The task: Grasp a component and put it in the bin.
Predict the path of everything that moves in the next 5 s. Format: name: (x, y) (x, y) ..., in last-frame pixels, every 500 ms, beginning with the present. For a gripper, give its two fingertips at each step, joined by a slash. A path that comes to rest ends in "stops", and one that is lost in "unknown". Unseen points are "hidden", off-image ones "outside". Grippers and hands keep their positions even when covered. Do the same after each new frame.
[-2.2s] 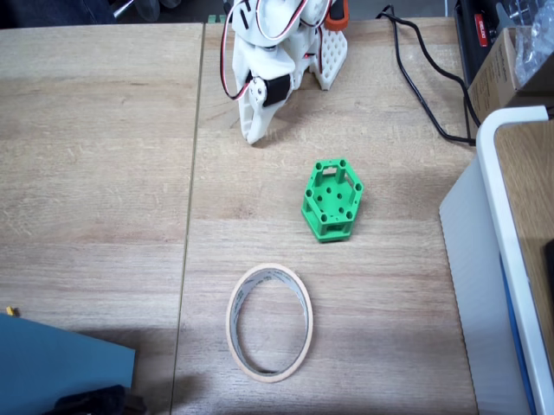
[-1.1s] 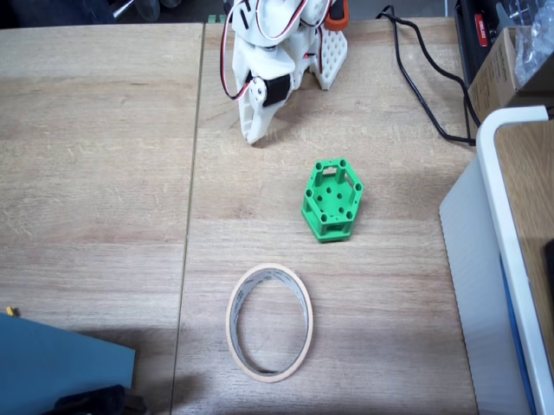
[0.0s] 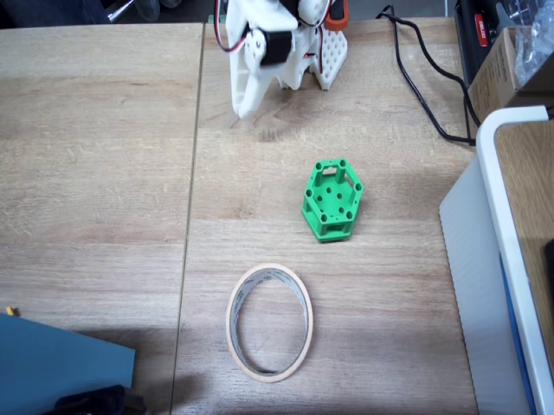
green hexagonal plastic component: (332, 200) (332, 200) (332, 200) (332, 200) (332, 199) (331, 200) (331, 209) (330, 218) (326, 223) (317, 223) (311, 221)
gripper: (242, 121)/(242, 121) (220, 106)/(220, 106) (248, 165)/(248, 165) (292, 187)/(295, 171) (342, 163)/(339, 144) (332, 169)/(330, 149) (333, 181)/(332, 161) (302, 184)/(305, 164) (304, 188)/(306, 168) (304, 187)/(307, 167) (304, 186)/(306, 171)

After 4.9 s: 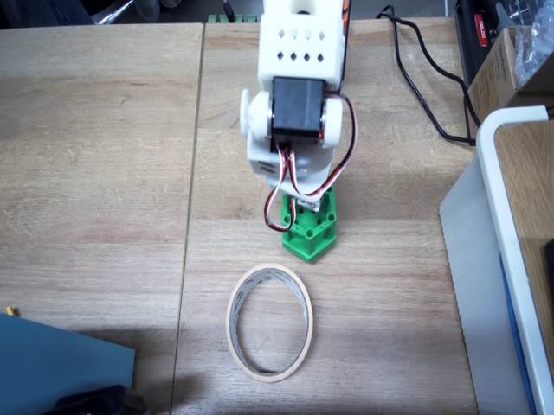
green hexagonal plastic component: (309, 222) (318, 217) (328, 211) (336, 208) (327, 220) (280, 246) (270, 273) (260, 301) (254, 317) (259, 311) (264, 312)
gripper: (304, 186)/(306, 169) (304, 205)/(305, 201) (304, 213)/(304, 210) (328, 183)/(328, 180) (328, 199)/(328, 195) (278, 218)/(279, 214) (251, 273)/(253, 269) (254, 275)/(256, 271) (255, 276)/(256, 273) (258, 271)/(259, 268) (259, 272)/(266, 256)

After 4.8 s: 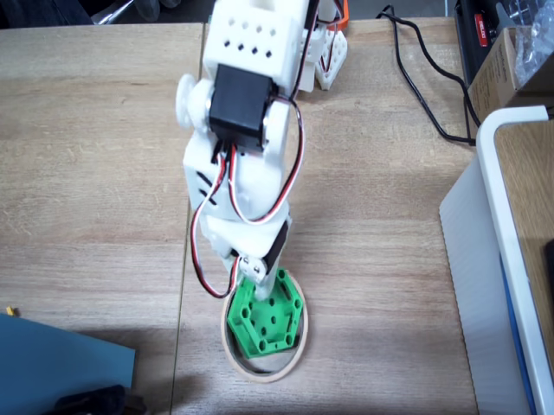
gripper: (259, 272)/(263, 261) (258, 272)/(265, 254) (251, 272)/(259, 254) (248, 240)/(255, 228) (189, 171)/(190, 171) (186, 129)/(186, 129) (206, 134)/(206, 134) (217, 131)/(217, 131) (239, 120)/(239, 120) stops

